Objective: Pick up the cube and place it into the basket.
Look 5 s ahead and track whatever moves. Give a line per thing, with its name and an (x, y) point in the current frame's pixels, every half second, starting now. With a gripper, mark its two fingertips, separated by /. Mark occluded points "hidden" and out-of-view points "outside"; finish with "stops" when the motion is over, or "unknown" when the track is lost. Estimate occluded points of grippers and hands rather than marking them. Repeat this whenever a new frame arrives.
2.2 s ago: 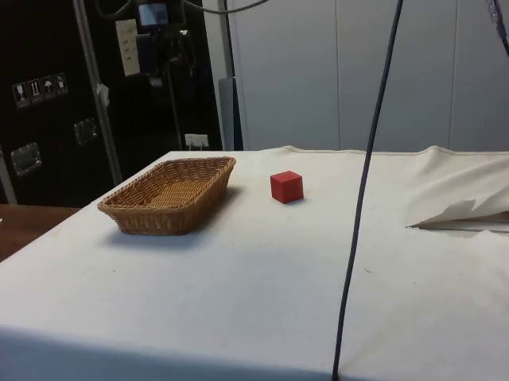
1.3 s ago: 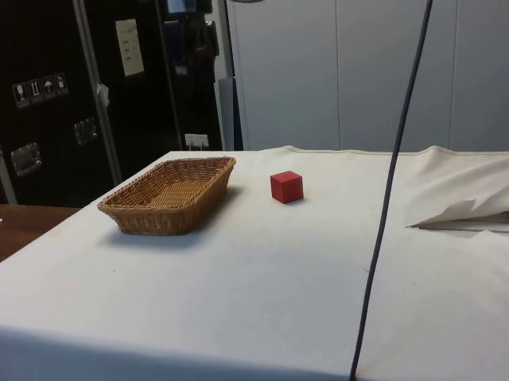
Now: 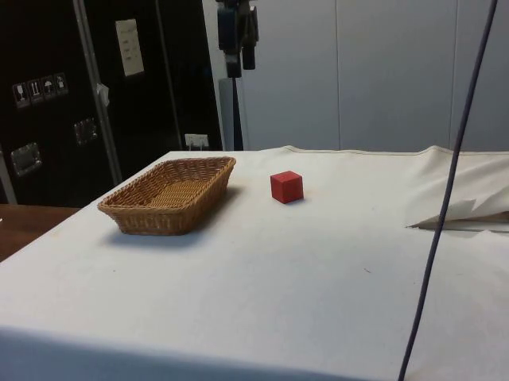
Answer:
robot gripper: (235, 76)/(250, 68) (244, 78)/(260, 70) (252, 80)/(270, 72) (255, 83)/(277, 74) (254, 87)/(281, 77) (253, 89)/(284, 80) (257, 91)/(289, 82) (264, 93)/(297, 85) (270, 94)/(303, 86) stops

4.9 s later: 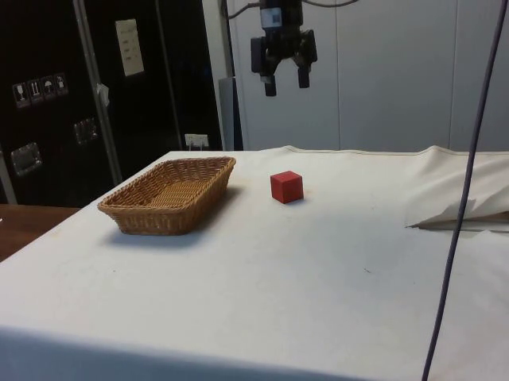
robot gripper: (271, 95)/(305, 87) (265, 101)/(298, 91) (264, 107)/(297, 97) (262, 121)/(296, 110) (266, 136)/(300, 124) (269, 151)/(303, 138) (271, 168)/(305, 153) (270, 185)/(305, 170) (270, 200)/(305, 183) (270, 200)/(304, 183) (275, 201)/(298, 185)

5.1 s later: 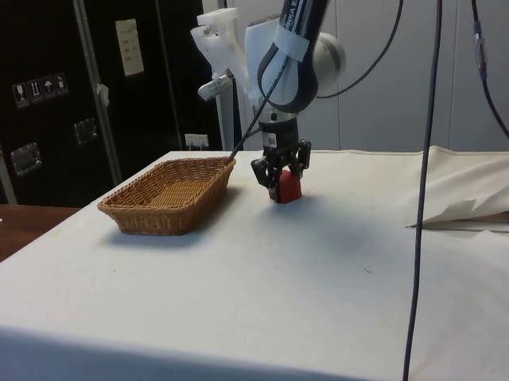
red cube: (285, 187) (283, 177) (279, 162) (275, 145) (272, 122) (269, 99) (268, 92) (265, 87) (262, 80) stops
robot gripper: (276, 201)/(297, 186) (273, 191)/(294, 177) (269, 175)/(290, 162) (266, 158)/(287, 147) (262, 136)/(284, 125) (258, 112)/(282, 102) (257, 105)/(280, 95) (254, 100)/(277, 90) (254, 94)/(274, 84) (255, 95)/(272, 84) (256, 96)/(270, 85)

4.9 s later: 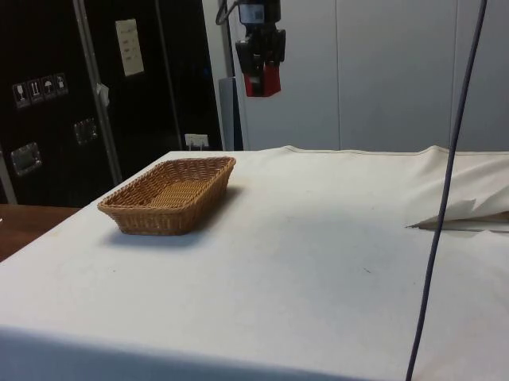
red cube: (262, 81) (258, 87) (245, 90) (230, 97) (218, 105) (205, 112) (195, 117) (187, 123) (181, 131) (178, 140) (182, 155)
robot gripper: (256, 95)/(270, 84) (254, 101)/(266, 90) (241, 104)/(253, 93) (228, 112)/(240, 100) (217, 119)/(228, 107) (205, 125)/(215, 114) (194, 131)/(205, 119) (185, 138)/(197, 125) (179, 146)/(191, 133) (177, 156)/(187, 142) (181, 170)/(191, 157)

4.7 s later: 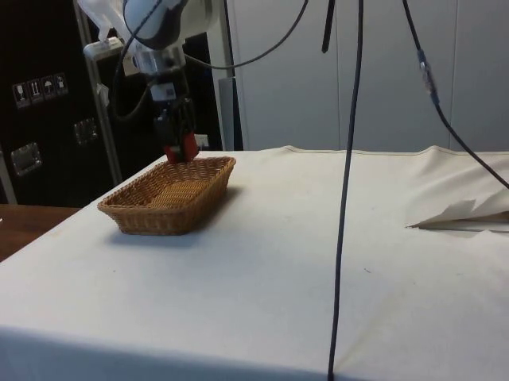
red cube: (180, 147) (184, 161) (185, 170) (187, 178) (188, 187) stops
robot gripper: (178, 162)/(189, 148) (182, 176)/(192, 163) (183, 184)/(195, 167) (183, 193)/(197, 172) (184, 201)/(199, 176) (181, 184)/(197, 163) (177, 167)/(194, 149) (173, 150)/(191, 133) (169, 133)/(188, 118) (169, 117)/(188, 103) (177, 100)/(196, 88)

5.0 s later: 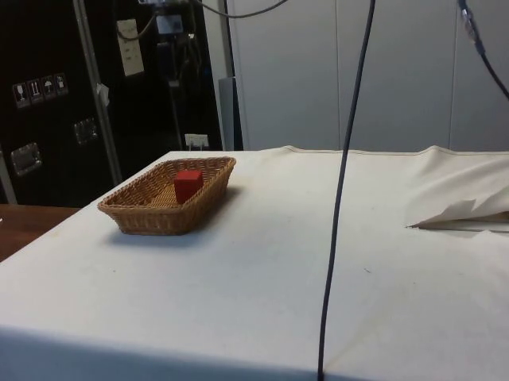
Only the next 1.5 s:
robot gripper: (177, 100)/(196, 88) (182, 89)/(200, 78) (186, 83)/(202, 73) (188, 79)/(204, 69)

